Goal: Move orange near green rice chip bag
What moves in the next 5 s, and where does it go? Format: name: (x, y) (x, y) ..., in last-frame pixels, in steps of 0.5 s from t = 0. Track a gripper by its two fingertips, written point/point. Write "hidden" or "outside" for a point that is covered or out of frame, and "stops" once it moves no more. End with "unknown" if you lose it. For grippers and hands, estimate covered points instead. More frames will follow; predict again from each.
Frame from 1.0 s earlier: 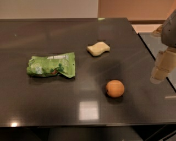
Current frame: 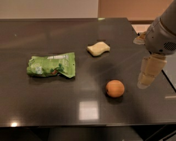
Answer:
orange: (115, 89) (115, 89) (115, 89) (115, 89) (115, 89) (115, 89) (115, 89) (114, 90) (110, 86) (99, 81) (90, 80)
robot gripper: (142, 86)/(134, 41) (134, 98)/(124, 51) (127, 109)/(114, 62) (122, 118)/(107, 70) (120, 121)/(106, 74) (120, 117)/(108, 74) (119, 111)/(110, 75) (115, 101)/(110, 81) (111, 96)/(106, 77) (100, 90)/(96, 73) (90, 89)/(86, 71)

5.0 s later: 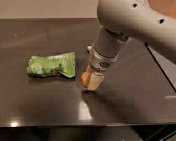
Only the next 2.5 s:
orange: (90, 80) (86, 79) (83, 77) (82, 76) (81, 75) (81, 74)
robot gripper: (90, 89)/(86, 71) (86, 88)/(82, 71) (83, 86)/(80, 70) (81, 84)/(79, 68) stops

